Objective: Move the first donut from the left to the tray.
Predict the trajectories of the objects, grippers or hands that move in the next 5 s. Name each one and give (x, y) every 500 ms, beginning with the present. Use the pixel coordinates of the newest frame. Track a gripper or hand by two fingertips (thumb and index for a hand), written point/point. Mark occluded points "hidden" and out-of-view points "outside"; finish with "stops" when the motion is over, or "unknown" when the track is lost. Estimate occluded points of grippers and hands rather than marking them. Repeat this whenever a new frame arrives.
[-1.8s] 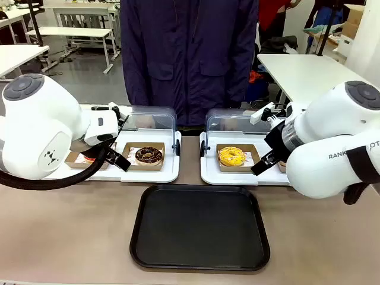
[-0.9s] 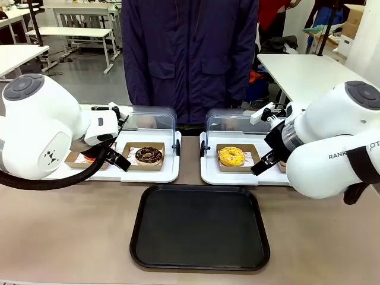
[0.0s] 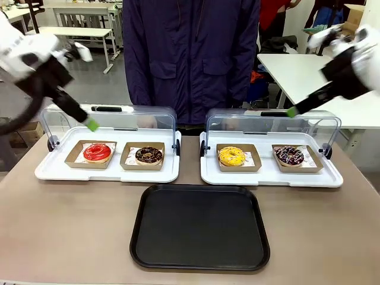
robot's left gripper: (92, 128)/(84, 117) (36, 111)/(42, 102) (15, 110)/(27, 101) (7, 111)/(20, 103) stops
robot's right gripper: (316, 101)/(295, 112) outside/(374, 110) outside outside outside stops

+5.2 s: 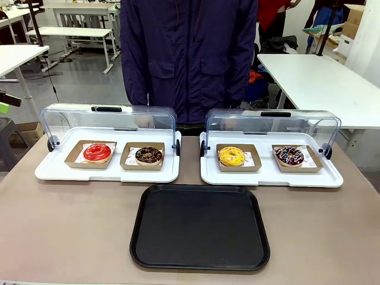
hand on the left: (152, 126)/(146, 131) (122, 107)/(116, 116) (93, 96)/(88, 110) (82, 92)/(78, 108) stops
hand on the right: (222, 129)/(227, 133) (221, 129)/(226, 133) (220, 128)/(224, 133) (212, 125)/(217, 130) (207, 123)/(211, 128) (212, 126)/(217, 131) (218, 128)/(222, 132) (219, 128)/(224, 132) stops
robot's left gripper: (8, 111)/(20, 104) (8, 111)/(20, 104) (8, 111)/(20, 104) (8, 111)/(20, 104) (8, 111)/(20, 104) (17, 121)/(30, 112) (47, 148)/(56, 131) (61, 169)/(67, 149) (63, 170)/(70, 150) (70, 167)/(76, 147) (69, 167)/(76, 147)

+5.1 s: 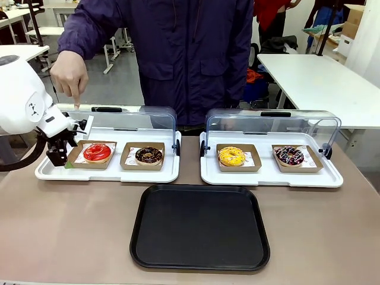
red donut in cardboard box: (91, 154) (91, 154) (91, 154) (91, 154) (91, 154) (91, 151) (92, 147) (97, 142) (113, 143) (136, 156) (163, 172)
hand on the left: (81, 92)/(77, 109) (81, 92)/(77, 109) (82, 92)/(77, 109) (82, 92)/(77, 109) (82, 92)/(77, 109) (106, 104)/(101, 116) (135, 118)/(130, 126) (153, 126)/(148, 131) (154, 126)/(149, 131) (155, 126)/(150, 131) (157, 126)/(152, 131)
robot's left gripper: (68, 167)/(75, 147) (66, 173)/(75, 153) (74, 169)/(76, 165) (73, 168)/(74, 168) (72, 169)/(72, 168) (73, 169)/(73, 168) (73, 166)/(73, 165) (77, 154)/(77, 154) (89, 160)/(89, 159) (116, 174)/(116, 173) (139, 189)/(139, 189)

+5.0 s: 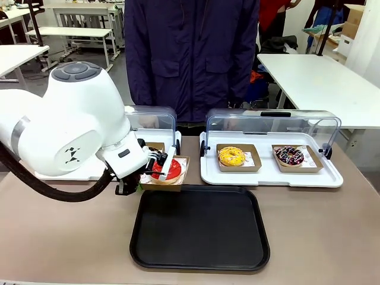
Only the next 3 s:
red donut in cardboard box: (163, 172) (173, 174) (190, 192) (201, 213) (203, 224) stops
robot's left gripper: (139, 189)/(139, 189) (143, 189)/(143, 189) (173, 218)/(173, 217) (178, 238)/(178, 237) (177, 253)/(179, 241) (174, 260)/(179, 234) (182, 251)/(188, 216)

